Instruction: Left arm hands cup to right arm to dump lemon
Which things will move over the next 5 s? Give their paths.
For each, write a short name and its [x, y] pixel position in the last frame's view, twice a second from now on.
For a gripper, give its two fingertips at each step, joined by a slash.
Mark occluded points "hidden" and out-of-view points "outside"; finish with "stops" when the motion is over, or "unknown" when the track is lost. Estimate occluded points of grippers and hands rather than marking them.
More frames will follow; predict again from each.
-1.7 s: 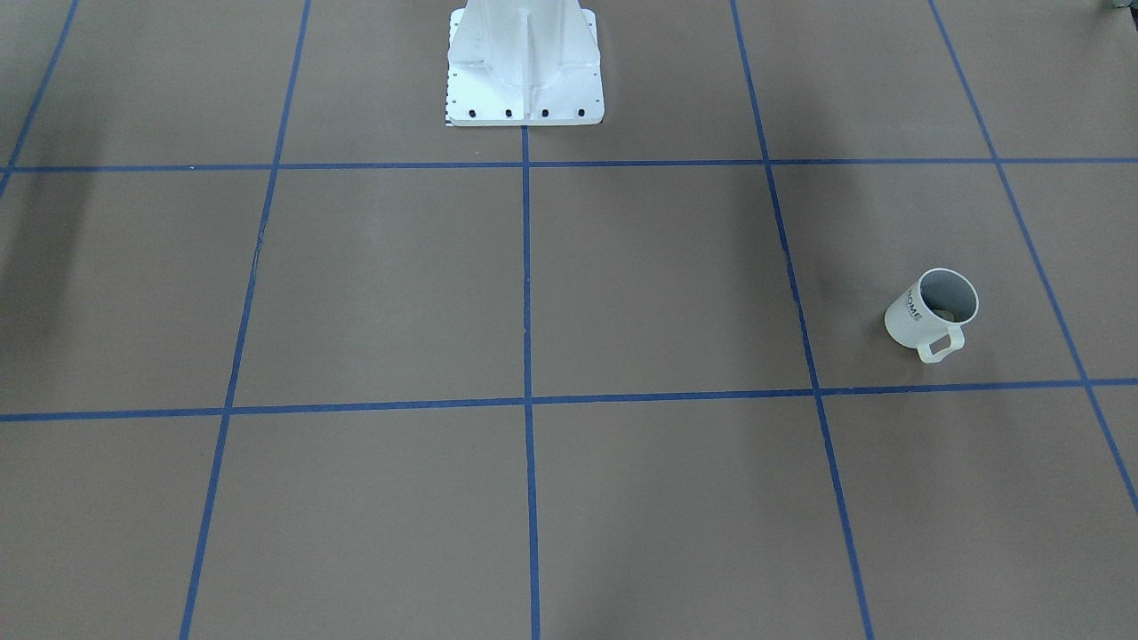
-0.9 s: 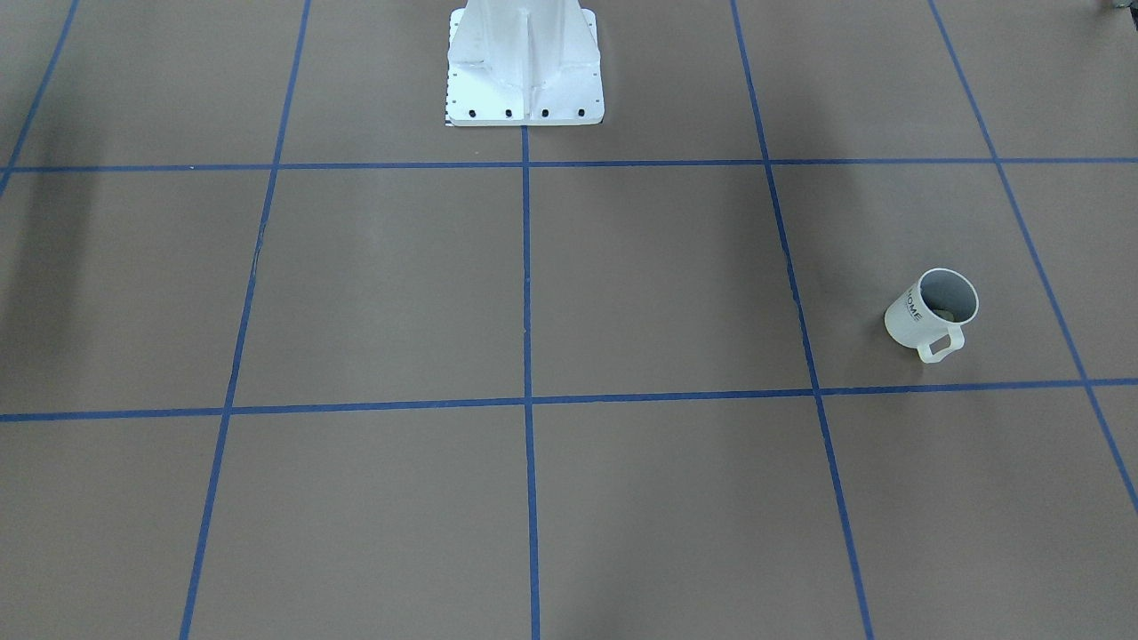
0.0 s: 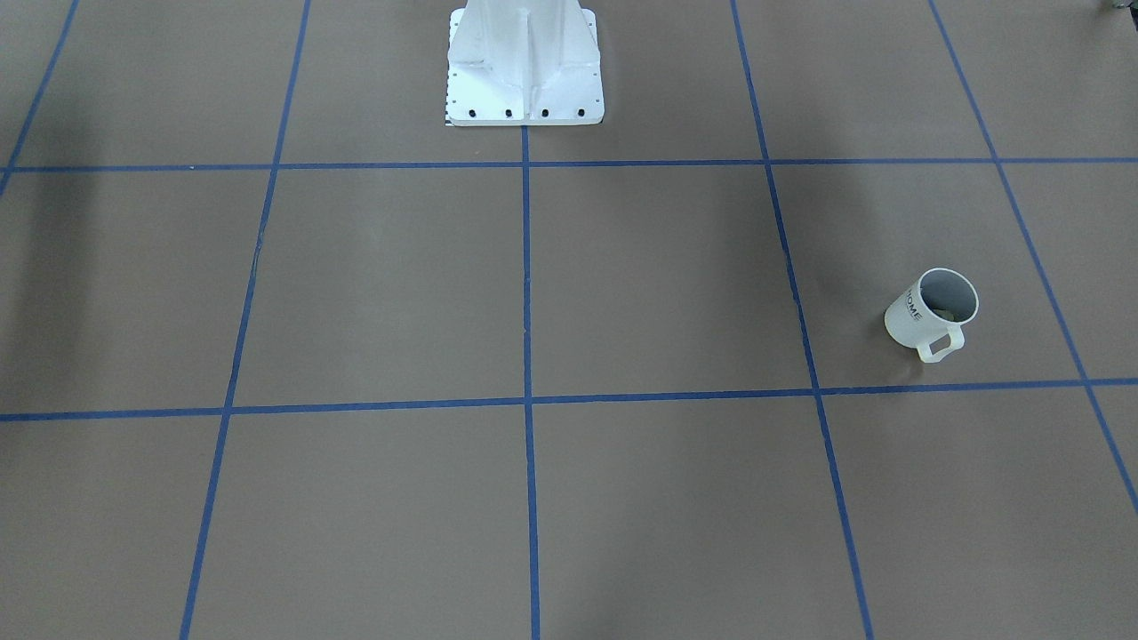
white HOME mug: [930, 313] [930, 313] [930, 313] [930, 313] [930, 313] [930, 313] [930, 313] [928, 313] [926, 313] [923, 310] [898, 289]
robot's left gripper: outside outside outside outside/[1080, 254] [1073, 295]/[1011, 290] [1035, 304]/[973, 300] [1006, 309]/[964, 305] [978, 308]/[958, 305] [968, 305]/[960, 304] [966, 302]/[963, 302] [939, 274]/[937, 273]

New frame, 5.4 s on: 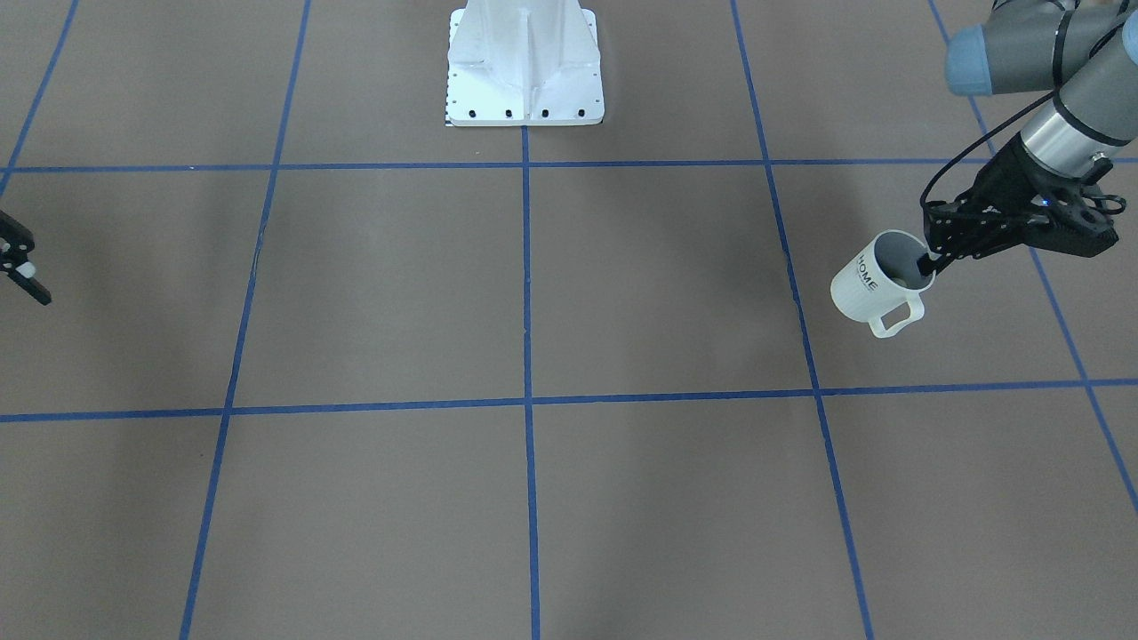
white HOME mug: [880, 281] [823, 303] [753, 320] [648, 326] [586, 322] [560, 310] [547, 298] [534, 287] [526, 279] [517, 272] [514, 268]
yellow-green lemon slices: hidden hidden hidden [606, 331] [591, 323] [566, 310] [552, 298] [540, 287] [532, 279] [524, 272] [521, 269]
robot's left gripper: [909, 277]/[907, 277] [842, 295]/[840, 295] [750, 319]/[747, 319] [674, 315]/[672, 315] [628, 295]/[625, 296] [609, 287]/[606, 287] [596, 276]/[594, 277] [583, 266]/[580, 266] [568, 258]/[566, 258] [564, 250]/[561, 250] [563, 249]/[560, 249]
robot's right gripper: [49, 310]/outside [216, 351]/[120, 412] [408, 317]/[331, 367] [524, 279]/[455, 322] [536, 272]/[469, 313] [541, 262]/[478, 300] [544, 256]/[483, 292] stops

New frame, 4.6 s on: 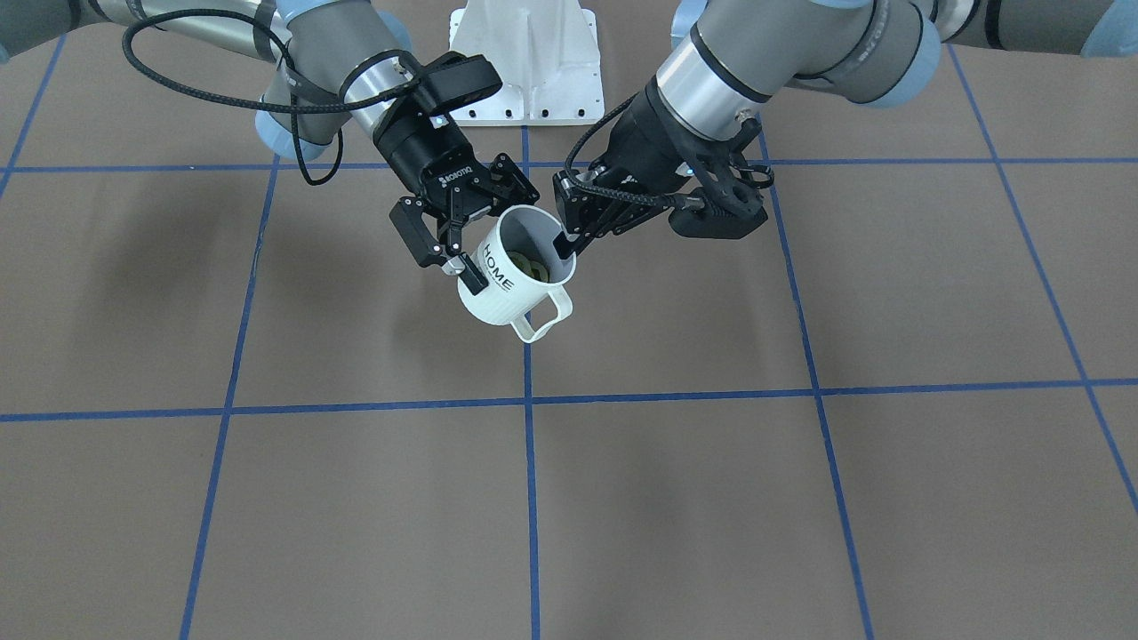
white HOME mug: [516, 270] [514, 267] [509, 262] [503, 258] [499, 261] [434, 292] [342, 337] [215, 324] [121, 313] hidden hidden
yellow-green lemon slices: [523, 270] [521, 269] [516, 264] [510, 260] [507, 262] [442, 297] [349, 346] [229, 327] [140, 313] hidden hidden
robot's left gripper: [564, 250]/[561, 250] [562, 248]/[559, 247] [556, 241]/[553, 241] [555, 237]/[549, 237] [594, 226]/[532, 219] [706, 253]/[642, 245] [871, 284]/[809, 272] [1026, 291]/[955, 275] [1121, 275]/[1045, 257] outside/[1087, 239] outside/[1092, 235]
robot's right gripper: [545, 254]/[484, 290] [543, 256]/[482, 291] [542, 257]/[481, 292] [542, 261]/[484, 294] [539, 264]/[483, 296] [516, 280]/[452, 315] [404, 344]/[318, 379] [255, 359]/[154, 393] [137, 297]/[45, 324] [1, 227]/outside outside

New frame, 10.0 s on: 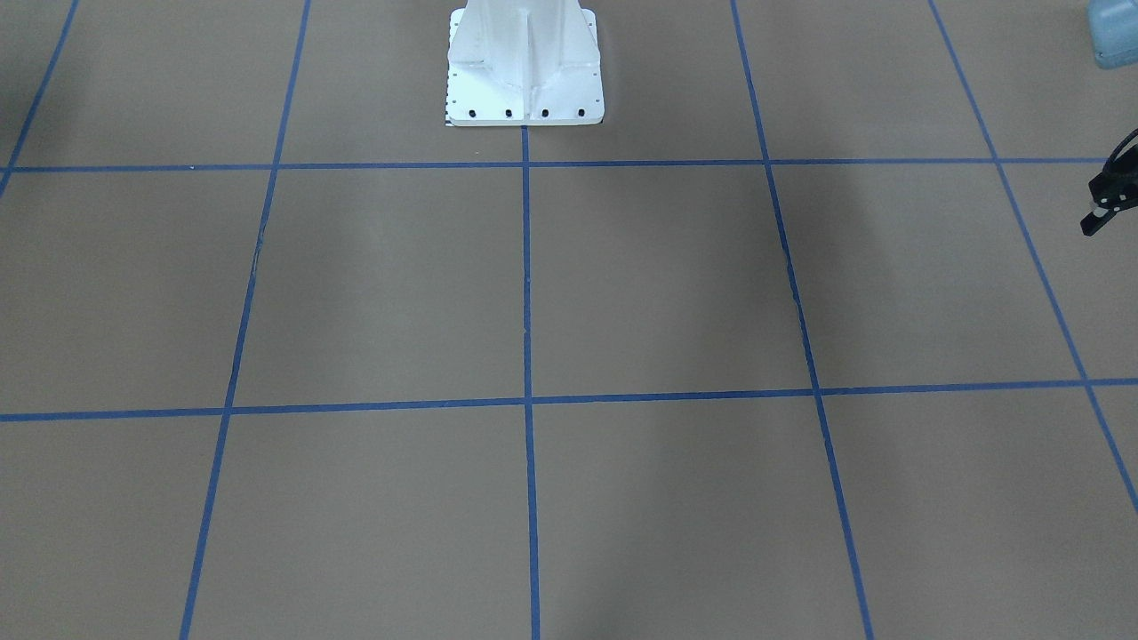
white HOME mug: hidden hidden hidden hidden hidden hidden hidden [326, 335] [406, 357] [486, 378] [512, 367]
robot's left gripper: outside/[1087, 232] outside/[1087, 232] outside/[1081, 229] outside/[1077, 228] outside/[1077, 229] outside/[1073, 237] [1115, 265]/[1042, 251] [1016, 274]/[950, 269] [838, 265]/[775, 269] [741, 276]/[673, 287] [695, 277]/[625, 287]
robot's right gripper: outside outside outside outside outside outside [183, 334]/[88, 379] [394, 357]/[314, 392] [496, 389]/[418, 422] [541, 399]/[465, 428] [551, 390]/[482, 417]

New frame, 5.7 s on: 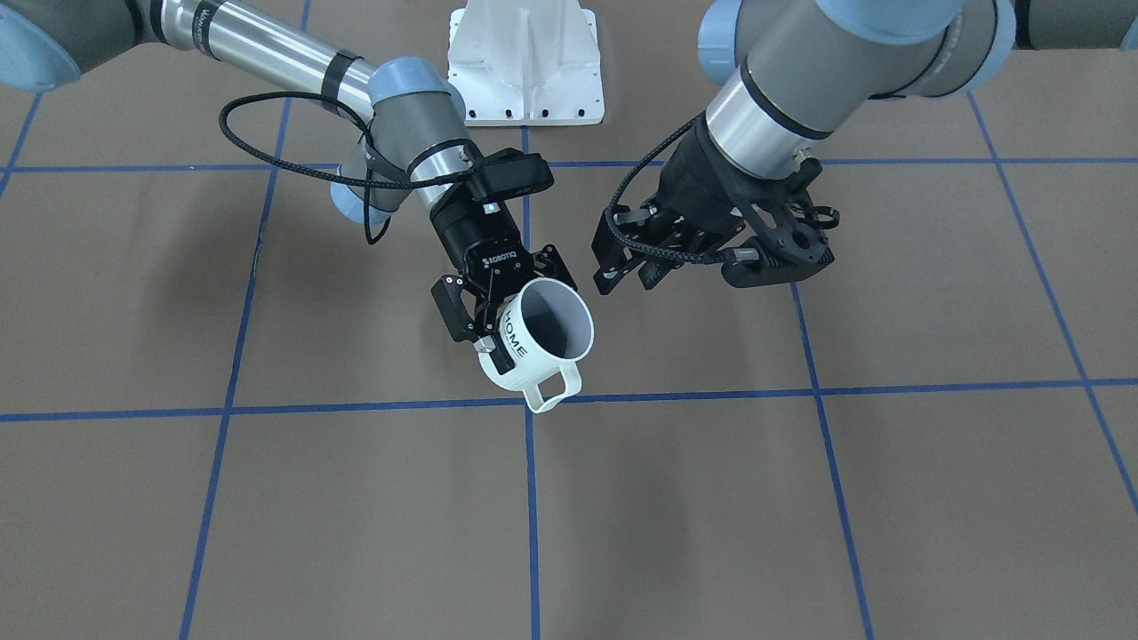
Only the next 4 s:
white HOME mug: [535, 340] [541, 327] [546, 320] [549, 317] [552, 314] stops
robot's left gripper: [641, 281]/[600, 285] [633, 282]/[592, 286] [627, 279]/[586, 284] [617, 283]/[580, 288] [607, 285]/[576, 290] [605, 286]/[574, 290] stops
robot's right gripper: [573, 354]/[511, 380] [583, 336]/[518, 364] [587, 330]/[521, 358] [592, 326]/[526, 355] [596, 323]/[530, 352] stops

